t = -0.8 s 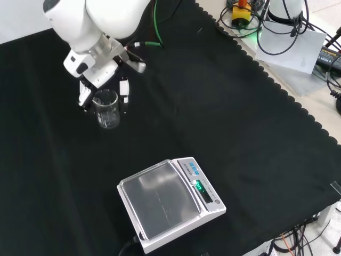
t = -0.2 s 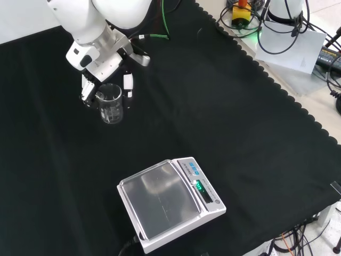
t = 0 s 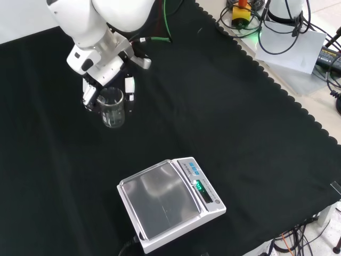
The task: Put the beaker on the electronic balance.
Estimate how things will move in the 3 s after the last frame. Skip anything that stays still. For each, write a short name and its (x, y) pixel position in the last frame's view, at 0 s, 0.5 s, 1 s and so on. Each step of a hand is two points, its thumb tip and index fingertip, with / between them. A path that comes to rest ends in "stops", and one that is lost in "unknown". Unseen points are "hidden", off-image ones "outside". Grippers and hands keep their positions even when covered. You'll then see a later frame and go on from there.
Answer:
clear glass beaker: (112, 108) (127, 130) (149, 151) (160, 167) (168, 181) (168, 181) (162, 181)
white five-fingered robot hand: (129, 110)/(97, 110) (145, 130)/(113, 133) (166, 150)/(133, 158) (176, 164)/(146, 176) (184, 175)/(155, 191) (189, 174)/(143, 203) (183, 173)/(130, 202)

